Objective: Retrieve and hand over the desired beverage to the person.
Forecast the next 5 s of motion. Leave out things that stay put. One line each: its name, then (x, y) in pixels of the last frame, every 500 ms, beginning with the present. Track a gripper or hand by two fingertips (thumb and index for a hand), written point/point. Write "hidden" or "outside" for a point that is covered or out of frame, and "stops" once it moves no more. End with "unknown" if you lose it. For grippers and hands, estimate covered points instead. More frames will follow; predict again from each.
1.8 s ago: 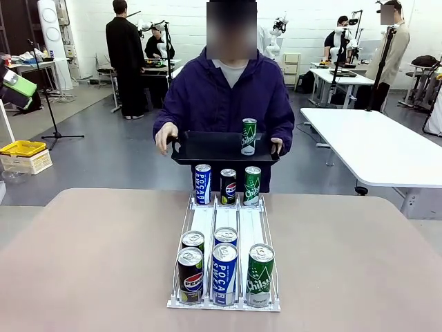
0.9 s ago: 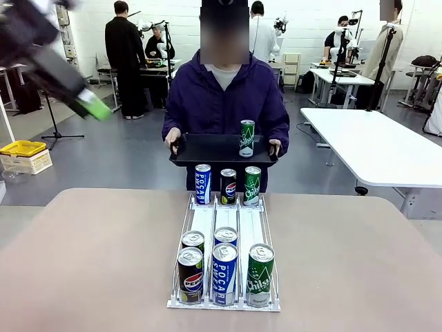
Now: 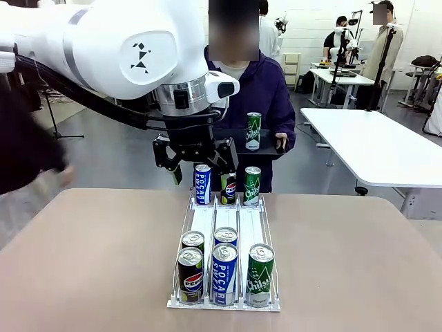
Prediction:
robot's left gripper: (222, 187)/(181, 182) (223, 188)/(182, 183) (230, 203)/(188, 196) (239, 254)/(196, 243) (242, 250)/(199, 244) (244, 251)/(201, 248) (243, 252)/(202, 249) (245, 255)/(204, 252) (233, 260)/(216, 259) (227, 260)/(225, 260) (237, 256)/(212, 254)

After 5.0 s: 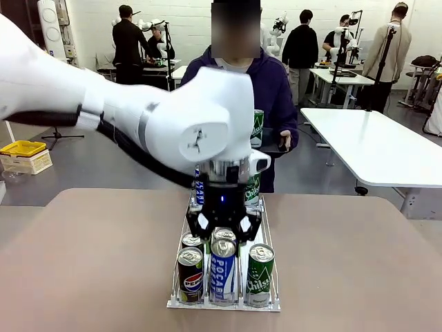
blue Pocari Sweat can: (223, 270) (213, 185) (221, 146) (226, 147) (227, 148) (224, 146) (213, 136) (201, 127) (194, 123) (194, 129) (194, 135)
blue Pocari Sweat can: (225, 257) (227, 274) stops
black serving tray: (234, 140) (234, 138) (231, 140) (232, 151) (229, 164) (226, 172) stops
green Chilsung can: (256, 129) (256, 126) (257, 127) (261, 135) (261, 148) (260, 156) stops
hand on the left: outside (181, 126)/(182, 138) (179, 128)/(180, 141) (172, 139)/(172, 153) (165, 150)/(166, 166) (160, 156)/(161, 174) (160, 156)/(161, 174) (160, 156)/(161, 174) (160, 156)/(161, 173) stops
hand on the right: (280, 133)/(281, 146) (284, 130)/(282, 144) (286, 129)/(285, 145) (290, 135)/(291, 154) (291, 144)/(293, 168) (291, 153)/(292, 174) stops
robot's left gripper: (237, 256)/(212, 254) (227, 158)/(195, 155) (238, 123)/(208, 122) (241, 124)/(212, 124) (241, 125)/(212, 124) (241, 125)/(212, 124) (241, 125)/(212, 124) (232, 114)/(204, 114) (202, 104)/(180, 106) (205, 112)/(184, 113) (205, 116)/(184, 117)

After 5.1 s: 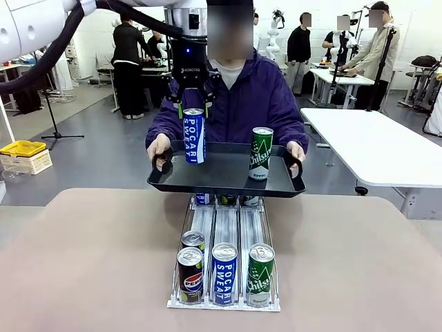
blue Pocari Sweat can: (194, 136) (194, 145) (194, 153) (195, 154) (197, 140) (202, 123) (217, 123) (256, 122) (300, 122) (338, 123) (369, 133)
black serving tray: (227, 169) (227, 168) (227, 169) (228, 169) (229, 155) (230, 139) (239, 136) (266, 133) (297, 129) (324, 129) (354, 138)
green Chilsung can: (260, 154) (261, 152) (261, 154) (261, 154) (260, 140) (257, 125) (267, 123) (288, 119) (311, 114) (331, 113) (352, 122)
hand on the left: (160, 153)/(160, 169) (160, 151)/(162, 168) (161, 152)/(163, 169) (163, 152)/(165, 169) (167, 140)/(168, 155) (174, 125)/(175, 137) (188, 125)/(187, 136) (231, 128)/(229, 138) (281, 132)/(278, 139) (326, 137)/(322, 144) (363, 149)/(357, 157)
hand on the right: (293, 151)/(294, 174) (293, 149)/(294, 172) (293, 151)/(294, 173) (292, 151)/(293, 174) (289, 139)/(290, 158) (283, 127)/(284, 142) (283, 124)/(289, 138) (292, 120)/(298, 130) (302, 114)/(307, 119) (312, 113)/(317, 116) (330, 122)/(331, 126)
robot's left gripper: (205, 119)/(184, 119) (205, 128)/(185, 128) (206, 131)/(181, 131) (209, 127)/(175, 126) (206, 120)/(172, 118) (155, 99)/(126, 100) (110, 131)/(84, 130) (111, 131)/(85, 130) (110, 131)/(84, 130) (40, 118)/(35, 115) outside

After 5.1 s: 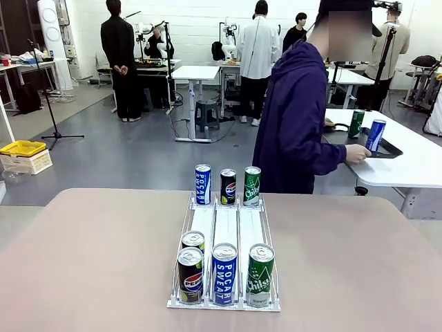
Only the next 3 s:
blue Pocari Sweat can: (375, 136) (394, 145) (396, 146) (398, 147) stops
black serving tray: (360, 140) (379, 149) (382, 150) (384, 150) stops
green Chilsung can: (356, 124) (373, 131) (375, 132) (377, 134) stops
hand on the left: (370, 152)/(364, 160) (392, 163)/(388, 171) (394, 163)/(391, 172) (397, 164)/(395, 173) stops
hand on the right: (334, 124)/(334, 129) (349, 131)/(349, 135) (352, 132)/(351, 136) (354, 133)/(353, 137) stops

